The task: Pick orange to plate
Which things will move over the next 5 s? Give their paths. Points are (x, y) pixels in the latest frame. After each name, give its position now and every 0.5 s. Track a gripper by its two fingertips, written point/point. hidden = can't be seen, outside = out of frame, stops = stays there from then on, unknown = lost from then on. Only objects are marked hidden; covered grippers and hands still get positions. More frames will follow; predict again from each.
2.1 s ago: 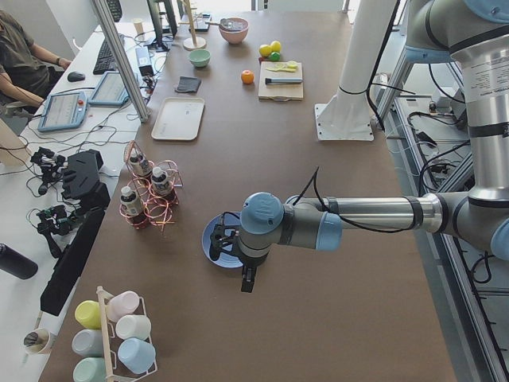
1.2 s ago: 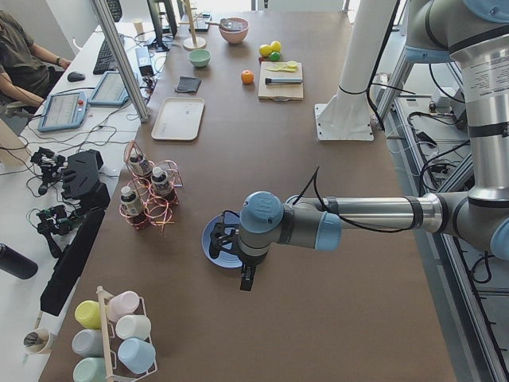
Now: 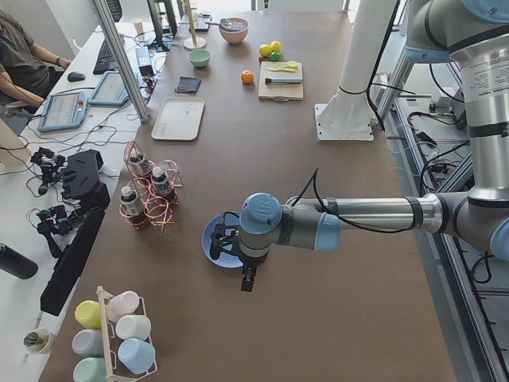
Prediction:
robot's left gripper: (246, 285)/(251, 255) (247, 285)/(251, 256) (247, 285)/(251, 256) (251, 283)/(254, 254) (255, 282)/(256, 252) (255, 282)/(256, 252) (254, 280)/(256, 251) (240, 293)/(243, 263) (221, 291)/(226, 264) (220, 282)/(227, 259) (222, 276)/(228, 257)
robot's right gripper: (265, 7)/(264, 1) (264, 7)/(264, 1) (264, 7)/(264, 1) (264, 7)/(264, 1) (264, 7)/(264, 1) (264, 7)/(264, 1) (264, 7)/(264, 1) (263, 9)/(262, 4) (262, 11)/(261, 7) stops

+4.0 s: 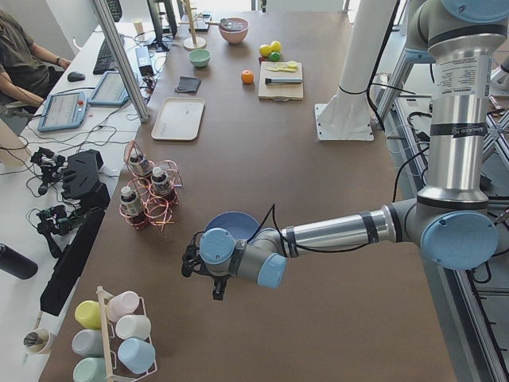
blue plate: (232, 240) (232, 240) (232, 239) (232, 237) (233, 208) (235, 169) (242, 135) (251, 119) (258, 117) (264, 116) (263, 117)
robot's left gripper: (221, 292)/(226, 265) (220, 282)/(227, 259) (222, 276)/(228, 257) (224, 267)/(225, 262) (221, 246)/(221, 245) (229, 192)/(229, 191) (245, 154)/(244, 153) (263, 132)/(263, 131) (271, 129)/(271, 128) stops
robot's right gripper: (262, 11)/(261, 7) (262, 14)/(260, 10) (263, 15)/(260, 11) (262, 15)/(260, 12) (255, 16)/(253, 12) (244, 28)/(243, 23) (241, 52)/(241, 46) (246, 70)/(245, 62) (250, 77)/(249, 69) (248, 81)/(247, 73) (246, 81)/(245, 73)

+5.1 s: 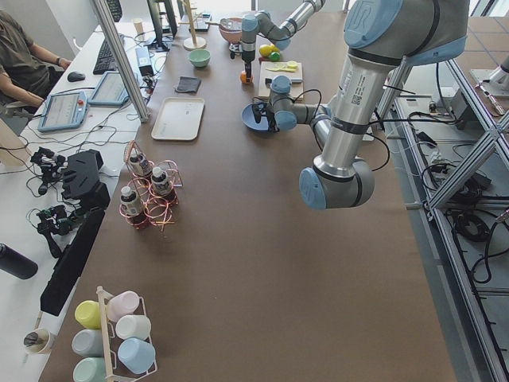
orange: (247, 77) hidden hidden hidden hidden hidden (266, 115) stops
robot's left gripper: (270, 132)/(270, 132) (268, 134)/(265, 124) (261, 141)/(256, 125) (255, 146)/(251, 130) (255, 147)/(251, 131) (255, 147)/(251, 131) (249, 147)/(246, 129) (236, 177)/(237, 157) (226, 240)/(234, 216) (227, 276)/(236, 246) (229, 281)/(237, 251)
robot's right gripper: (246, 81)/(245, 73) (242, 81)/(242, 74) (255, 100)/(255, 93) (266, 117)/(266, 109) (266, 119)/(266, 111) (265, 119)/(265, 109) (254, 102)/(255, 93) (239, 58)/(238, 50) (240, 22)/(235, 15) (245, 7)/(240, 1) (246, 4)/outside

